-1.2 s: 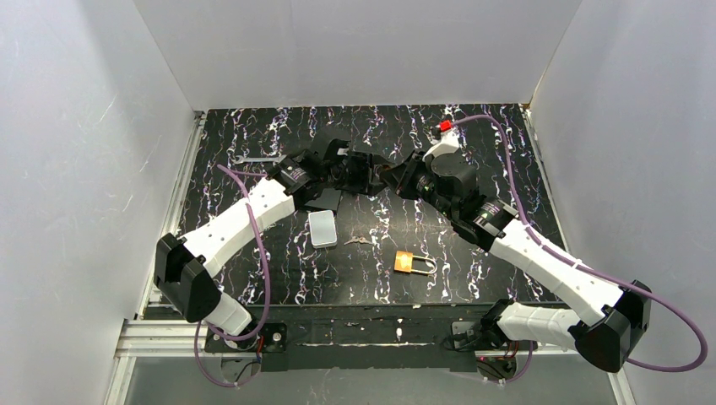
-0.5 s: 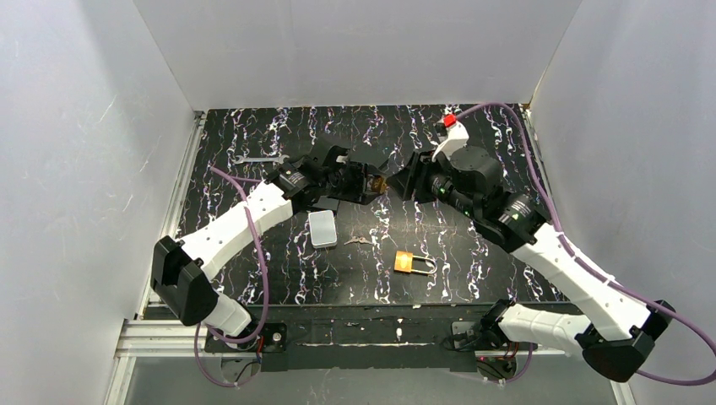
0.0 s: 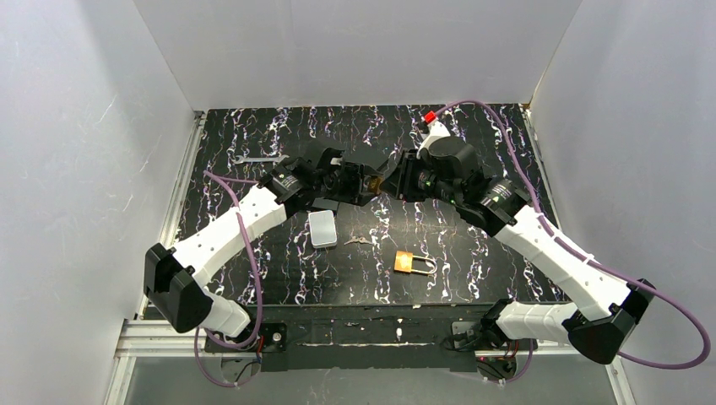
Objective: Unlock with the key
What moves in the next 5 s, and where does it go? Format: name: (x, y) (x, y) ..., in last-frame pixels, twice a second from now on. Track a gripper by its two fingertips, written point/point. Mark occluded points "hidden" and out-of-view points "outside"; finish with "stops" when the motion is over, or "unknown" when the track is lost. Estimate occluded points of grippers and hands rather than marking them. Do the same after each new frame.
small brass padlock: (373, 183) (373, 185) (373, 185) (371, 183) (368, 180) (365, 178) (362, 177) (359, 176) (354, 174) (360, 173) (365, 169)
robot's left gripper: (378, 189)/(381, 177) (378, 191)/(380, 179) (377, 191)/(380, 179) (374, 188)/(376, 176) (373, 186)/(375, 175) (370, 183)/(373, 171) (367, 181)/(370, 169) (363, 179)/(366, 167) (357, 176)/(359, 165) (365, 176)/(368, 164) (371, 171)/(373, 159)
robot's right gripper: (382, 184)/(390, 184) (381, 184)/(388, 184) (383, 185)/(384, 185) (380, 182)/(380, 182) (378, 182)/(378, 182) (376, 179)/(376, 179) (373, 178)/(373, 178) (370, 178)/(370, 178) (365, 175)/(365, 176) (374, 174)/(387, 180) (369, 171)/(381, 173)

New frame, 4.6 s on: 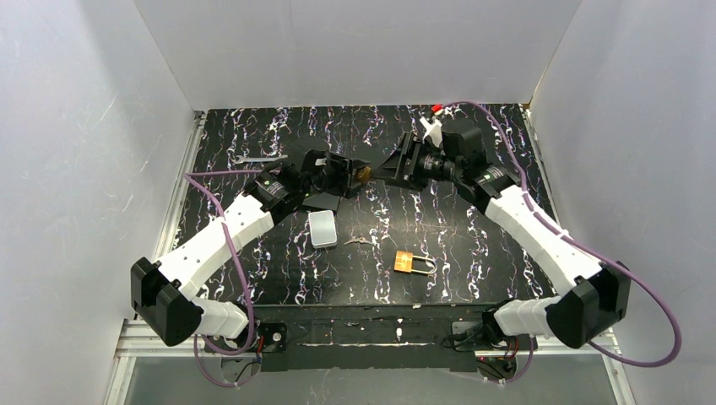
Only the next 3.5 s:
small brass padlock: (361, 173) (366, 168) (369, 167) (370, 165) (374, 157) (372, 159) (372, 165) (370, 180)
robot's left gripper: (364, 176)/(367, 164) (370, 171)/(372, 159) (375, 170)/(377, 158) (379, 167)/(380, 155) (353, 166)/(358, 144) (360, 164)/(363, 149) (368, 164)/(369, 158) (373, 185)/(375, 180)
robot's right gripper: (372, 172)/(386, 180) (370, 171)/(383, 173) (368, 164)/(375, 165) (369, 162)/(373, 163) (370, 154)/(373, 154) (368, 161)/(370, 162) (370, 171)/(373, 171) (362, 194)/(366, 191)

